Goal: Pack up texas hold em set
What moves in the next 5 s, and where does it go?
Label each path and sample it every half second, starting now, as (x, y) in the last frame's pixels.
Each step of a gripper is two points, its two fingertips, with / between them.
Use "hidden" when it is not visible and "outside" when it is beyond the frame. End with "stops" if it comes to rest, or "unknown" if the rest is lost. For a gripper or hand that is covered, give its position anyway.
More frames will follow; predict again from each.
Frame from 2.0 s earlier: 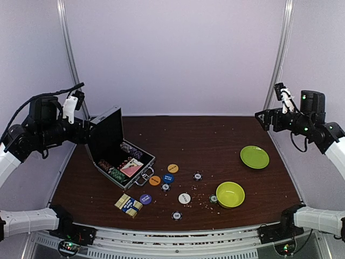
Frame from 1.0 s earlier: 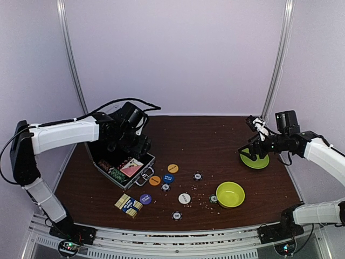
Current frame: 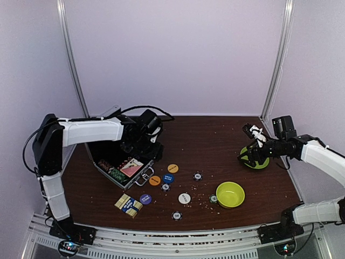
blue and yellow card box: (129, 206) (129, 206) (130, 206) (136, 207) (142, 206) (143, 206) (143, 206) (143, 206) (144, 206) (142, 199) (131, 167)
purple small blind button: (146, 199) (146, 199) (146, 199) (151, 198) (159, 198) (161, 198) stops
left gripper: (156, 161)/(158, 154) (138, 201)/(141, 192) (129, 211)/(131, 202) (138, 205)/(143, 199) (148, 201)/(153, 197) (151, 206)/(144, 198) (154, 211)/(137, 199) (153, 211)/(137, 199) (152, 210)/(137, 200) (149, 203)/(135, 194) (137, 170)/(125, 162)
right gripper: (237, 158)/(253, 167) (236, 159)/(252, 168) (234, 161)/(251, 169) (234, 162)/(251, 170) (234, 163)/(251, 170) (234, 164)/(251, 172) (234, 166)/(251, 173) stops

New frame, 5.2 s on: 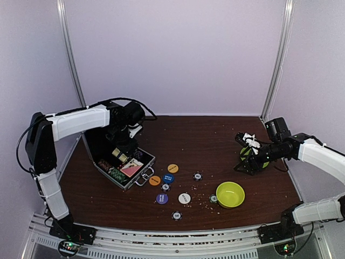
blue and yellow card box: (125, 152) (121, 151) (118, 151) (117, 154) (118, 157) stops
left gripper: (131, 155)/(120, 147) (127, 155)/(116, 146) (123, 155)/(112, 146) (123, 158)/(112, 149) (125, 159)/(112, 150) (122, 155)/(110, 145) (134, 158)/(122, 149) (157, 164)/(145, 155) (176, 168)/(164, 160) (178, 171)/(167, 163) (177, 172)/(168, 164)

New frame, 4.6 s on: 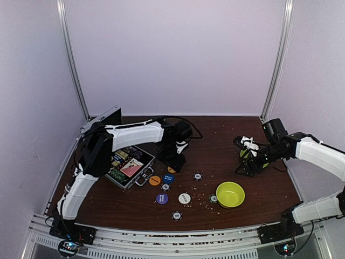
yellow big blind button: (173, 168) (173, 169) (171, 171) (168, 175) (168, 176) (168, 176) (168, 175) (168, 167) (138, 161) (119, 156) (118, 154)
blue small blind button: (168, 178) (168, 178) (168, 180) (165, 184) stops
left gripper: (177, 172)/(167, 164) (177, 172)/(168, 164) (176, 175)/(167, 167) (172, 180)/(163, 172) (173, 179)/(163, 172) (174, 179)/(164, 172) (173, 178)/(164, 172) (172, 170)/(164, 164) (142, 163)/(134, 157) (124, 158)/(116, 153) (122, 155)/(114, 150)

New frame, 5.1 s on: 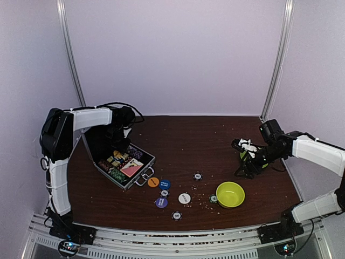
left gripper: (122, 155)/(114, 150) (124, 154)/(113, 148) (143, 158)/(133, 151) (178, 183)/(169, 176) (186, 199)/(178, 192) (188, 204)/(179, 196) (188, 204)/(179, 196) (188, 203)/(180, 195) (187, 203)/(180, 195) (184, 197)/(177, 190) (152, 168)/(145, 161)

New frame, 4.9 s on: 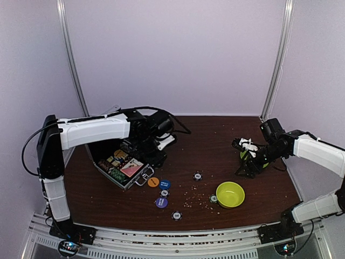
white dealer button: hidden (119, 163) (112, 159) stops
left gripper: (157, 168)/(149, 161) (123, 166)/(115, 160) (117, 161)/(108, 155) (116, 161)/(108, 155) (117, 162)/(107, 155) (137, 168)/(126, 161) (157, 174)/(146, 167) (167, 183)/(157, 176) (169, 186)/(159, 179) (169, 188)/(160, 180) (167, 184)/(159, 177)

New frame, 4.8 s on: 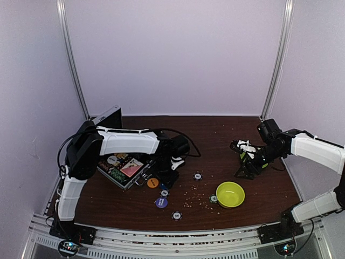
blue small blind button: (164, 185) (160, 172) (135, 164) (118, 156) (118, 152) (118, 152) (119, 152) (119, 153) hidden hidden hidden
left gripper: (169, 188)/(161, 181) (164, 176)/(156, 169) (139, 166)/(131, 160) (122, 158)/(114, 153) (122, 154)/(114, 149) (128, 156)/(119, 151) (138, 161)/(129, 155) (149, 166)/(139, 159) (156, 183)/(147, 176) (163, 206)/(154, 198) (163, 210)/(156, 201)

